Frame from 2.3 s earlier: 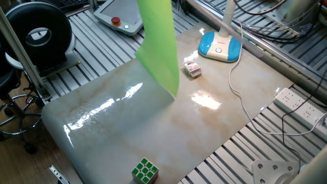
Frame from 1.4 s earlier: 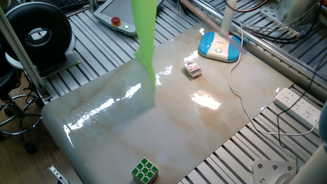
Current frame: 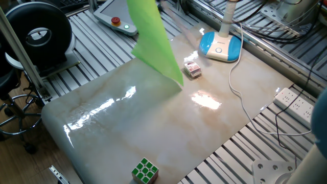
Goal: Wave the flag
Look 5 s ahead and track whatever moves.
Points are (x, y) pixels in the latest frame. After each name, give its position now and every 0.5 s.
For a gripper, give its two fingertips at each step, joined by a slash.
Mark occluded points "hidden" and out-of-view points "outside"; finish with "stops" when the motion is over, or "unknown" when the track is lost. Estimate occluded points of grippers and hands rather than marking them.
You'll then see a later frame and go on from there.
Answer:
green flag on white stick: (157, 32) (156, 20) (156, 16) (155, 28) (150, 44) (148, 22) (151, 23) (152, 23) (146, 28) (144, 32) (145, 32)
gripper: (161, 1)/(164, 1) outside outside (149, 4)/(152, 4) (137, 4)/(140, 4) outside outside outside (142, 5)/(145, 4) outside outside

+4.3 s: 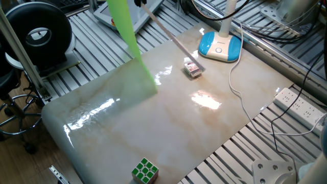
green flag on white stick: (143, 32) (145, 32) (148, 33) (155, 35) (158, 35) (151, 34) (150, 37) (157, 48) (160, 55) (159, 58) (157, 59)
gripper: (141, 4)/(144, 3) outside outside outside (158, 4)/(161, 4) (156, 6)/(159, 6) (162, 12)/(164, 11) (166, 30)/(169, 30) (163, 46)/(166, 45) (163, 54)/(165, 54) (165, 56)/(167, 56)

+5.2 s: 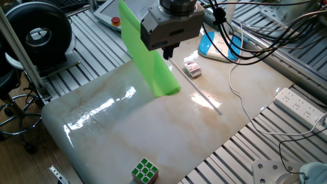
green flag on white stick: (156, 59) (159, 60) (160, 60) (159, 59) (159, 58) (160, 59) (161, 62) (159, 65) (157, 69) (154, 73) (152, 75)
gripper: (167, 57)/(169, 56) (173, 59)/(175, 58) (174, 60)/(176, 60) (170, 58)/(172, 58) (169, 57)/(171, 56) (174, 59)/(176, 59) (175, 62)/(177, 61) (173, 66)/(175, 66) (170, 76)/(172, 75) (167, 84)/(169, 84) (164, 91)/(166, 90)

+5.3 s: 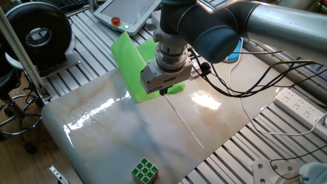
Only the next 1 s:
green flag on white stick: (151, 76) (147, 79) (145, 81)
gripper: (164, 93)/(166, 92) (156, 95)/(167, 91) (154, 95)/(165, 90)

